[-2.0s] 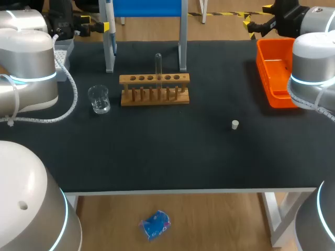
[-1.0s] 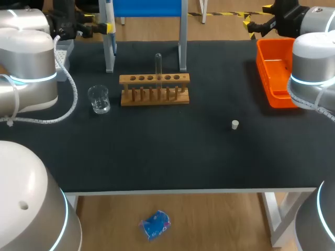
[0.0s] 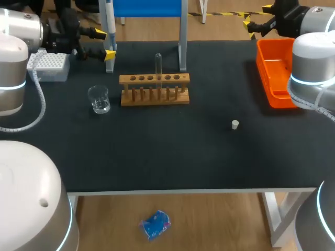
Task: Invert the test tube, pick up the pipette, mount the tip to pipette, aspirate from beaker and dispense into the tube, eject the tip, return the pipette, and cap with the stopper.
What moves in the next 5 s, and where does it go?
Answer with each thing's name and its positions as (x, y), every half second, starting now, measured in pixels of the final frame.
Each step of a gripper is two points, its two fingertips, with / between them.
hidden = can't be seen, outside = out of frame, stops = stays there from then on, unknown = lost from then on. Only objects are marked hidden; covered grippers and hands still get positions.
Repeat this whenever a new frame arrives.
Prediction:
robot's left gripper: (107, 36)/(115, 52) (116, 45)/(120, 63) stops
robot's right gripper: (243, 23)/(260, 10) (243, 23)/(260, 10) (242, 20)/(258, 5) (218, 39)/(226, 22) (201, 60)/(206, 43) (200, 60)/(205, 43) (188, 74)/(188, 56) (168, 75)/(166, 59) (156, 75)/(153, 58) (154, 73)/(151, 60) (151, 68)/(150, 64)

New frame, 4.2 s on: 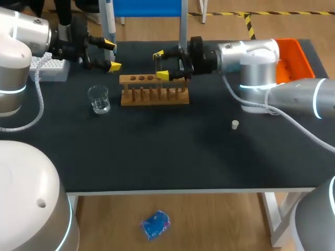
clear glass test tube: (159, 74) (159, 74) (159, 73) (159, 72) (159, 68) (159, 64) (160, 59) (162, 53) (162, 54) (161, 58) (161, 57)
robot's right gripper: (155, 74)/(151, 58) (152, 72)/(150, 62) (151, 68)/(150, 64) (151, 64)/(151, 61) (151, 61)/(150, 57) (152, 55)/(151, 52) (152, 50)/(151, 47) (153, 40)/(152, 36) (154, 42)/(154, 39) (153, 38)/(153, 39) (153, 37)/(153, 40)

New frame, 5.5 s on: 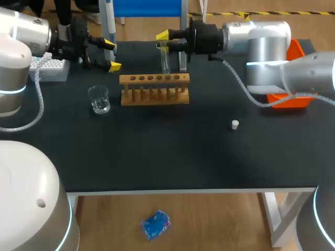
robot's left gripper: (115, 48)/(120, 65) (115, 48)/(120, 65) (121, 35)/(125, 57) (119, 37)/(124, 65) (125, 36)/(129, 67) (134, 40)/(134, 69) (148, 42)/(146, 66) (156, 38)/(156, 62) (167, 44)/(167, 68) (173, 47)/(173, 70) (171, 51)/(171, 67)

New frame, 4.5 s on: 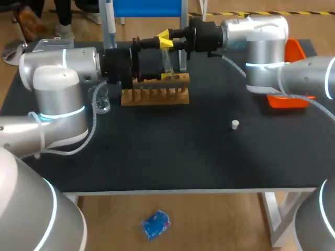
clear glass test tube: (166, 56) (166, 56) (167, 56) (166, 55) (165, 54) (161, 53) (156, 52) stops
robot's left gripper: (173, 47)/(173, 70) (171, 51)/(171, 67) (173, 58)/(172, 63) (173, 57)/(173, 63) (171, 56)/(171, 62) (167, 54)/(167, 59) (164, 53)/(163, 59) stops
robot's right gripper: (155, 39)/(155, 44) (155, 39)/(155, 44) (155, 38)/(155, 43) (155, 38)/(155, 43) (155, 35)/(155, 47) (155, 31)/(156, 52) (161, 34)/(164, 49) (162, 36)/(166, 49) (181, 61)/(185, 59) (181, 71)/(186, 56) (190, 78)/(191, 57)

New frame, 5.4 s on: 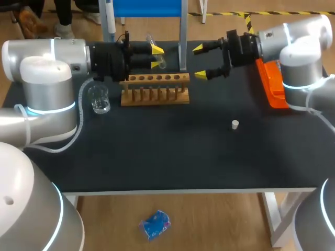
clear glass test tube: (157, 52) (158, 51) (153, 45) (152, 44) (156, 49) (158, 53) (156, 53) (156, 52) (159, 51) stops
robot's left gripper: (164, 53)/(163, 59) (165, 54)/(164, 60) (160, 39)/(160, 46) (157, 36)/(158, 43) (160, 32)/(161, 38) (163, 37)/(164, 41) (161, 36)/(162, 41) (159, 33)/(160, 37) (165, 30)/(166, 33) (164, 34)/(165, 37) (162, 36)/(163, 39)

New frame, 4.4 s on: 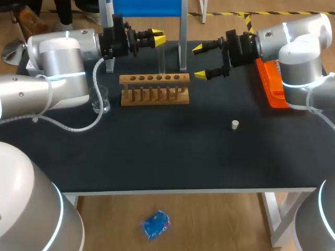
clear glass test tube: (161, 51) (160, 53) (159, 55) (158, 56) (158, 59) (159, 62) (159, 66) (158, 67) (158, 68) (158, 69) (159, 71)
robot's left gripper: (164, 33)/(165, 36) (162, 36)/(163, 39) (161, 38)/(162, 41) (161, 40)/(162, 43) (162, 44)/(163, 47) (162, 47)/(163, 50) (162, 51)/(163, 55) (160, 54)/(162, 57) (159, 56)/(161, 59) (160, 57)/(161, 60) (156, 54)/(161, 65)

